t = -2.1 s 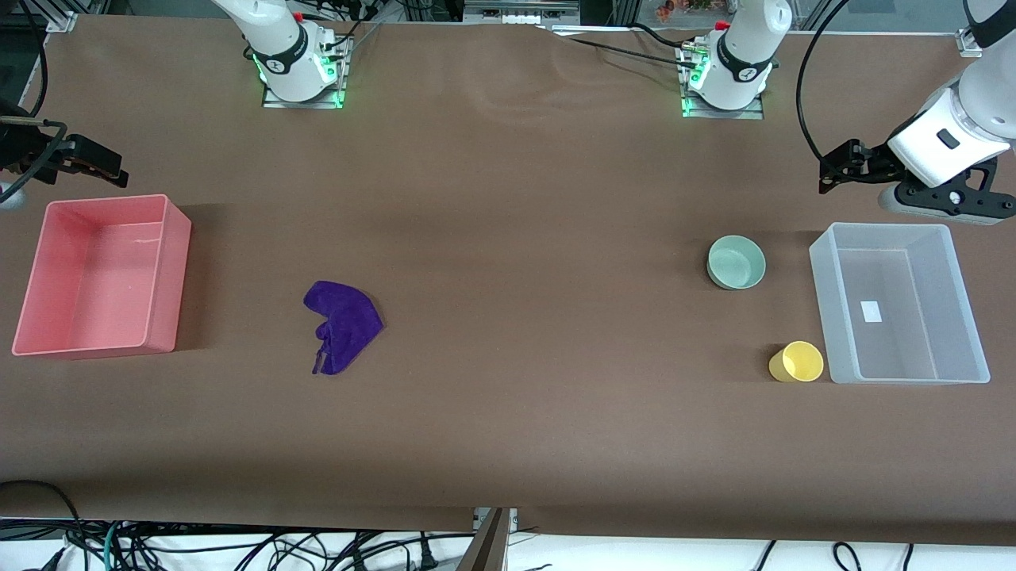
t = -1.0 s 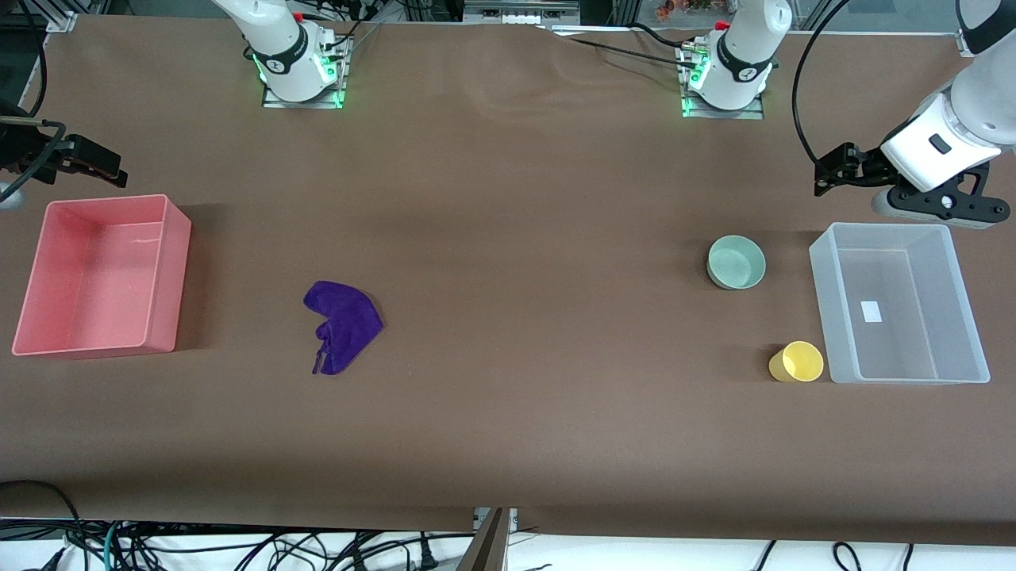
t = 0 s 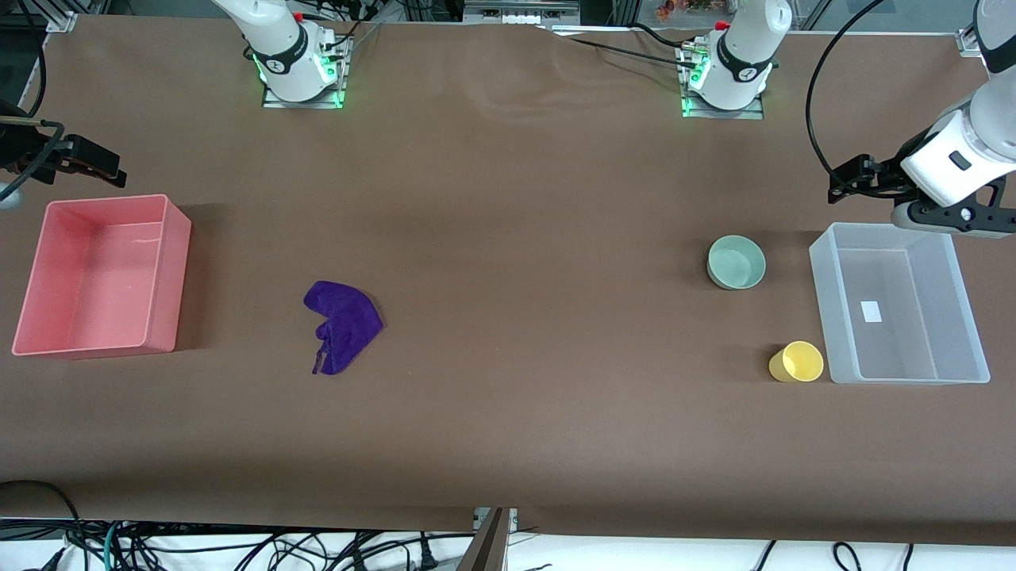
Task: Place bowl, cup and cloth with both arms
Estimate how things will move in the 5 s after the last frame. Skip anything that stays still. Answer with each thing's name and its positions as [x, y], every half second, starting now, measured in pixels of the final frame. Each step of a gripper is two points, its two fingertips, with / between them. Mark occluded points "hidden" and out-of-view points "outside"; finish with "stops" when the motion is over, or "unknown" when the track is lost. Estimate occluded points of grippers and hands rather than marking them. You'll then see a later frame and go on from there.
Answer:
purple cloth: [343, 324] [343, 324] [343, 324] [343, 324] [343, 324] [343, 324] [345, 324] [336, 319] [209, 274] [142, 248] [136, 242]
green bowl: [735, 262] [735, 262] [735, 262] [735, 262] [731, 258] [754, 255] [857, 240] [894, 276] [882, 290] [876, 297] [876, 297]
robot's left gripper: [832, 197]/[893, 203] [813, 208]/[869, 214] [764, 265]/[810, 273] [740, 250]/[777, 268] [740, 266]/[751, 273] [764, 273]/[766, 274] [888, 254]/[890, 255] [911, 298]/[913, 299] [895, 305]/[911, 316] [898, 294]/[942, 324] [815, 319]/[852, 356]
robot's right gripper: [55, 178]/[120, 181] [54, 178]/[119, 181] [67, 191]/[131, 193] [152, 254]/[207, 253] [235, 294]/[283, 295] [300, 328]/[341, 332] [331, 337]/[357, 341] [338, 333]/[340, 333] [241, 297]/[244, 296] [77, 244]/[80, 243] [116, 242]/[118, 241]

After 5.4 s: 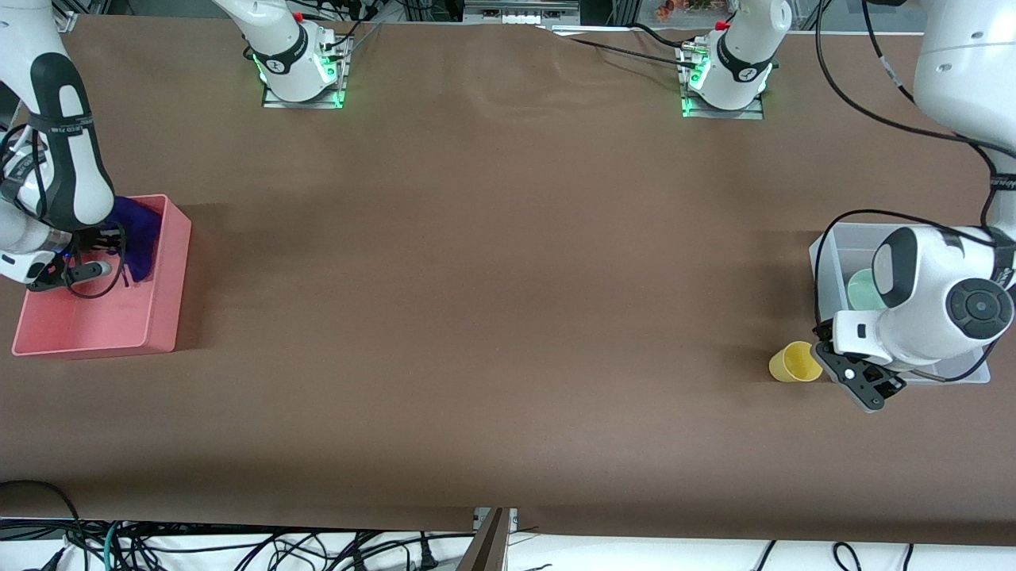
purple cloth: [132, 238] [132, 248] [132, 258] stops
yellow cup: [797, 362] [798, 362] [800, 362] [865, 294] [890, 275] [869, 267] [881, 290] stops
robot's left gripper: [819, 346]/[855, 384] [803, 358]/[826, 383] [811, 374]/[813, 375] [885, 311]/[887, 313] [922, 285]/[923, 286] [886, 277]/[887, 278] [894, 277]/[919, 297] [903, 264]/[946, 297] [872, 232]/[927, 251] [858, 199]/[922, 210] [821, 191]/[882, 196]
robot's right gripper: [121, 247]/[124, 247] [118, 267]/[130, 264] [48, 275]/[96, 265] [77, 236]/[138, 234] [78, 216]/[142, 213] [55, 184]/[122, 183] [64, 188]/[129, 187] stops

